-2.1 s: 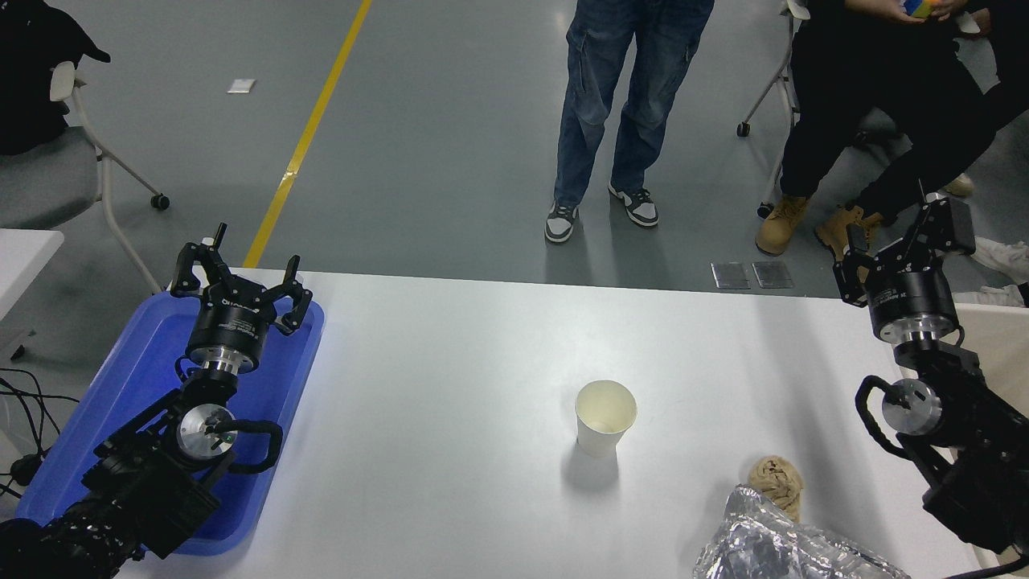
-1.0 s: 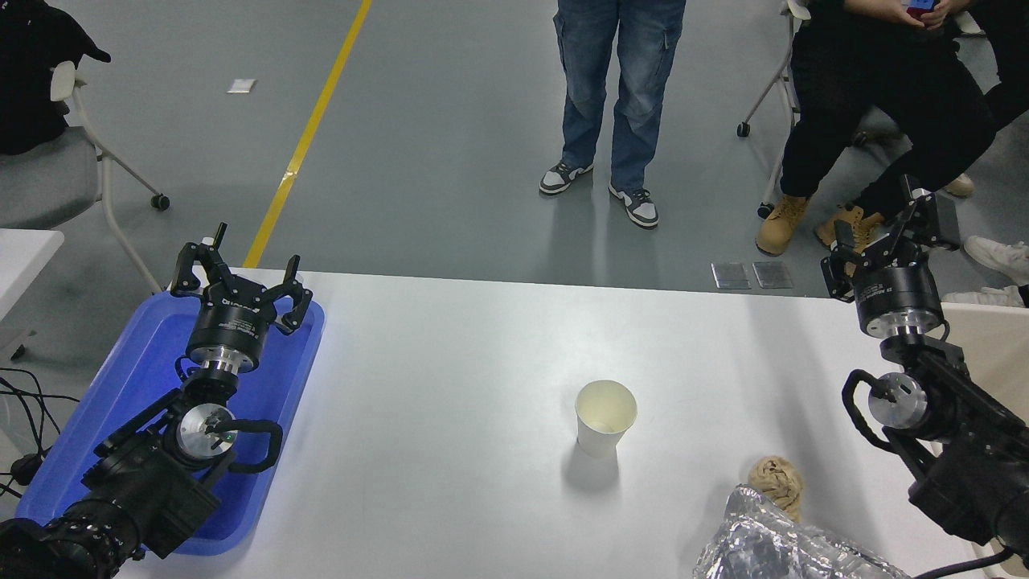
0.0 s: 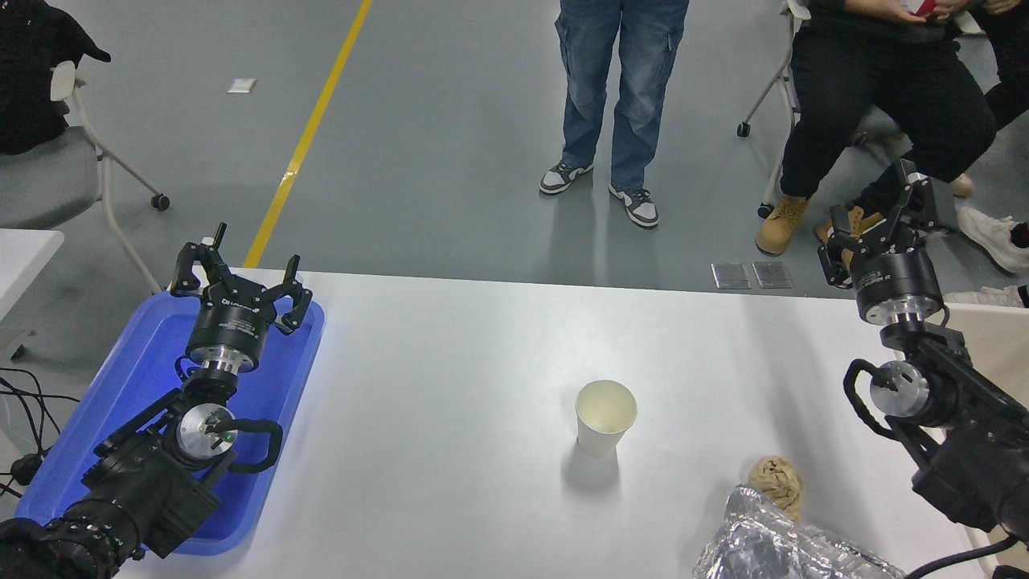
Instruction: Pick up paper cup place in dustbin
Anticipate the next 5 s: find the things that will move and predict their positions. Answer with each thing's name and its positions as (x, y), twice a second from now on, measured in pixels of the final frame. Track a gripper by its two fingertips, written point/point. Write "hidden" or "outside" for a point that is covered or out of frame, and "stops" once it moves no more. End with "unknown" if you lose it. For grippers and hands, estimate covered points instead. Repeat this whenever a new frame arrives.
white paper cup: (605, 417) (605, 417) (605, 417) (605, 417) (605, 417) (605, 417) (605, 417) (605, 417) (605, 417) (604, 417) (608, 394)
robot's right gripper: (896, 162)/(836, 206) (850, 122)/(817, 177) (780, 184)/(813, 226) (770, 213)/(829, 233) (712, 233)/(780, 240) (666, 256)/(736, 253) (634, 311)/(699, 308) (619, 375)/(680, 373) (607, 407)/(664, 405) (626, 421)/(626, 421) (625, 402)/(625, 402)

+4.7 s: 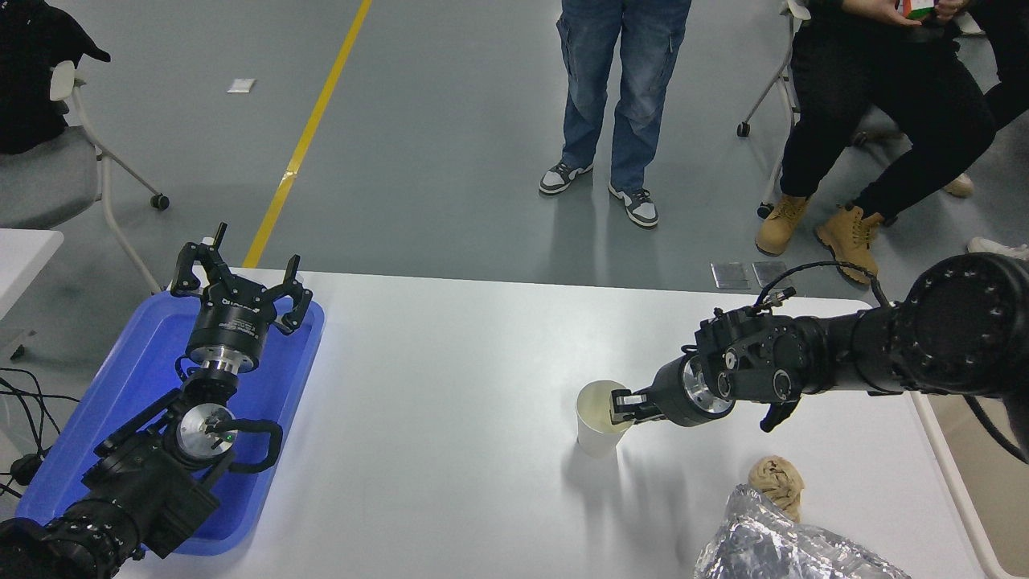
white paper cup: (603, 417) (611, 378) (655, 254) (697, 173) (798, 151) (917, 168) (1000, 209) hidden (1019, 399) hidden hidden
robot's right gripper: (627, 417)/(627, 417) (632, 378)/(632, 378) (676, 266)/(676, 266) (725, 177)/(725, 177) (793, 155)/(793, 155) (957, 169)/(957, 169) outside outside outside outside outside

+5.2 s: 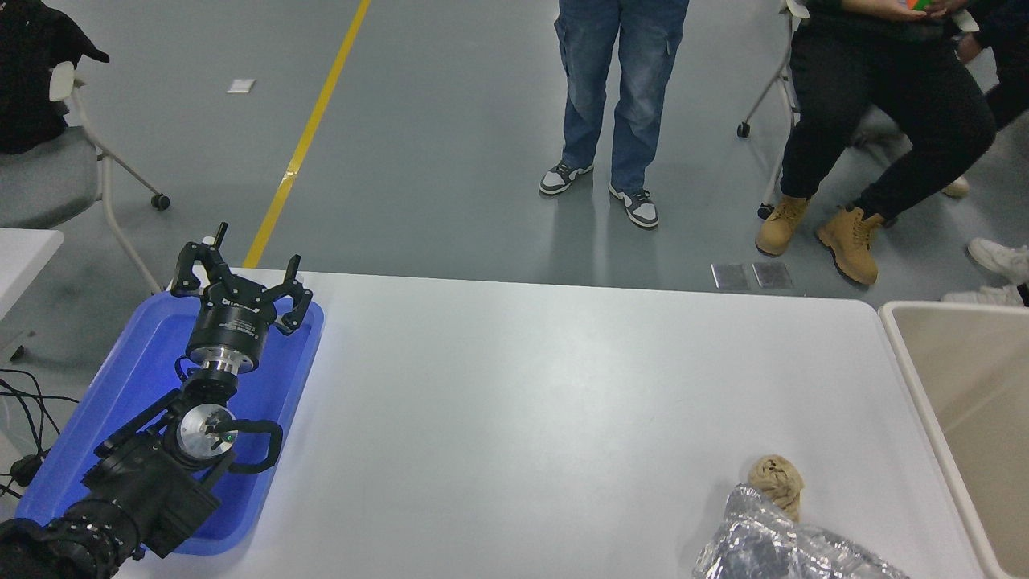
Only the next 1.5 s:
robot's right gripper: outside (964, 189)/outside (856, 172)/(933, 192) (784, 241)/(864, 251)

